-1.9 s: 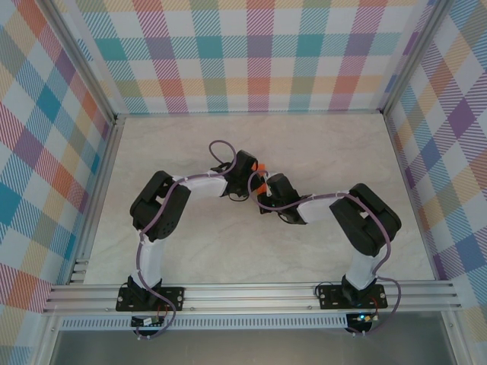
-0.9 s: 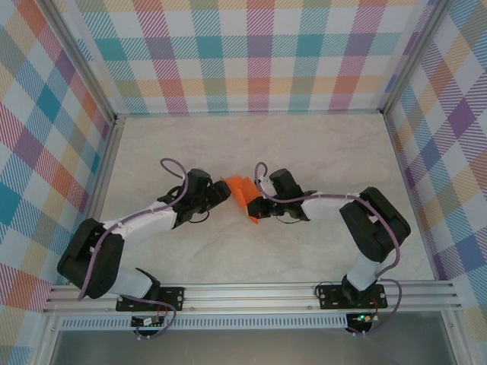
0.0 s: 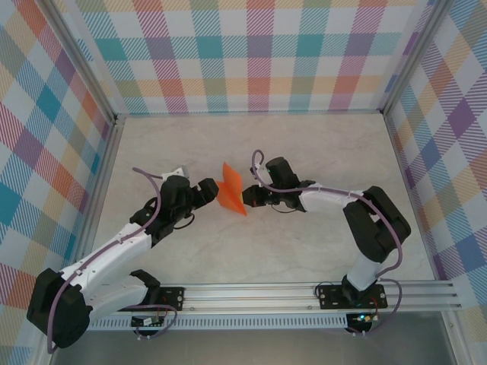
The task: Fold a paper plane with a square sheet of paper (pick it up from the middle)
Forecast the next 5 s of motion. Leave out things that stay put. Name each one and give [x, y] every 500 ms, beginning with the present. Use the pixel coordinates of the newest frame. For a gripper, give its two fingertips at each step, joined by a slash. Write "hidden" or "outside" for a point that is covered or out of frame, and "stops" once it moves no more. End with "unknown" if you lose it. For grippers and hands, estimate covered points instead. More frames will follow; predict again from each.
orange folded paper: [231, 192] [234, 185] [228, 197] [226, 202] [227, 198] [234, 191] [240, 189] [239, 189] [245, 178] [240, 187] [240, 191]
robot's left gripper: [195, 194]/[213, 184] [199, 212]/[208, 206] [199, 220]/[208, 214] [201, 220]/[207, 216] [204, 217]/[211, 213] [206, 214]/[215, 208] [205, 214]/[215, 208] [204, 215]/[213, 208] [201, 216]/[210, 209] [197, 214]/[207, 206] [200, 212]/[211, 205]
robot's right gripper: [241, 199]/[241, 199] [243, 197]/[243, 197] [245, 206]/[245, 206] [237, 209]/[237, 209] [234, 206]/[234, 206] [248, 199]/[248, 199] [254, 199]/[254, 199] [249, 206]/[249, 206] [262, 191]/[262, 191] [251, 206]/[251, 206] [248, 208]/[248, 208]

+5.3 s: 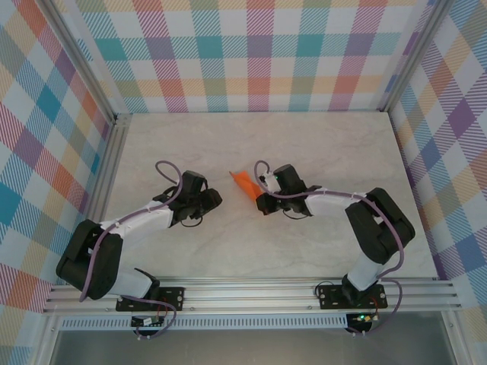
robot's left gripper: [207, 207]/[218, 200] [223, 197]/[235, 190] [235, 192]/[246, 186] [240, 187]/[249, 183] stops
robot's right gripper: [257, 204]/[257, 204] [255, 199]/[255, 199] [259, 201]/[259, 201] [260, 205]/[260, 205] [258, 200]/[258, 201] [259, 194]/[266, 196] [253, 199]/[261, 198] [252, 202]/[260, 199] [253, 196]/[260, 193] [251, 198]/[258, 195] [252, 198]/[253, 197]

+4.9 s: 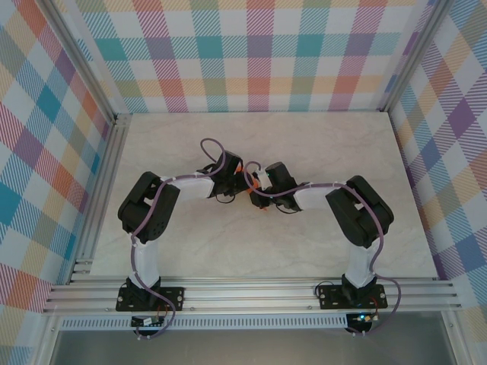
orange folded paper: [250, 185] [248, 188] [241, 192] [241, 198] stops
robot's left gripper: [242, 188]/[250, 184] [231, 184]/[242, 179] [223, 196]/[234, 191] [227, 191]/[236, 186] [231, 193]/[238, 189] [234, 193]/[241, 190] [240, 193]/[244, 192] stops
robot's right gripper: [252, 197]/[255, 196] [252, 203]/[252, 203] [243, 202]/[243, 202] [241, 207]/[241, 207] [244, 210]/[245, 210] [246, 208]/[247, 209] stops

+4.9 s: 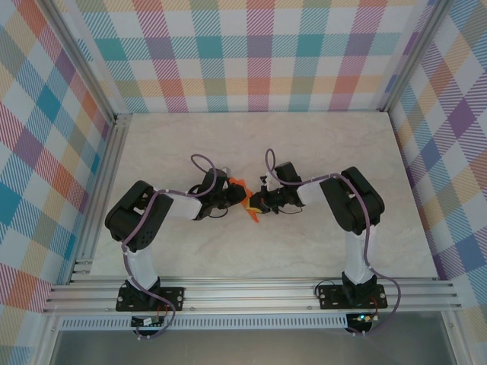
robot's right gripper: [247, 208]/[247, 208] [247, 207]/[249, 208] [250, 210]/[253, 212] [252, 213]/[252, 213] [252, 218]/[255, 219] [252, 219]/[253, 219] [253, 220]/[253, 221] [253, 216]/[255, 217] [249, 215]/[251, 215] [250, 211]/[252, 211] [248, 215]/[250, 215]

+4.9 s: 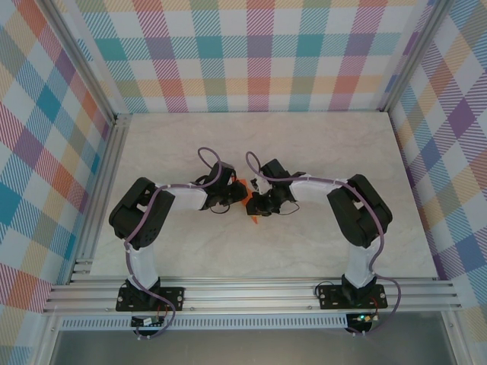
robot's right gripper: [247, 214]/[249, 214] [249, 218]/[252, 218] [251, 222]/[253, 222] [257, 225]/[259, 226] [250, 216]/[252, 216] [252, 216]/[253, 217] [252, 217]/[252, 217] [252, 217]/[253, 217] [252, 218]/[253, 218] stops

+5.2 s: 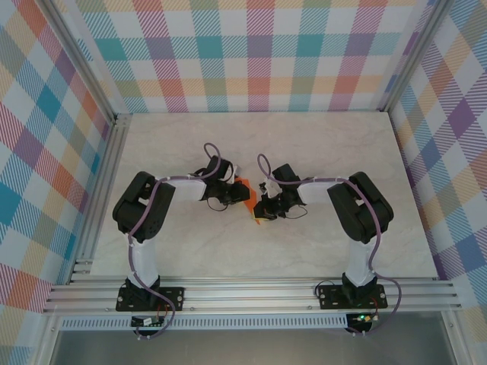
orange folded paper: [247, 196] [248, 196] [249, 197] [250, 199] [251, 200] [250, 200] [250, 201] [252, 202] stops
robot's left gripper: [245, 197]/[248, 196] [218, 171]/[221, 170] [224, 176]/[227, 176] [250, 199]/[252, 198] [251, 206]/[253, 205] [241, 193]/[244, 192] [225, 177]/[229, 176] [208, 178]/[223, 173] [226, 199]/[245, 196] [242, 199]/[257, 198] [244, 194]/[244, 194]
robot's right gripper: [255, 221]/[255, 221] [256, 223]/[256, 223] [256, 223]/[256, 223] [256, 223]/[256, 223] [256, 223]/[256, 223] [257, 224]/[257, 224] [258, 225]/[259, 225] [260, 196]/[273, 198] [278, 193]/[303, 198] [287, 195]/[311, 201] [287, 194]/[312, 201]

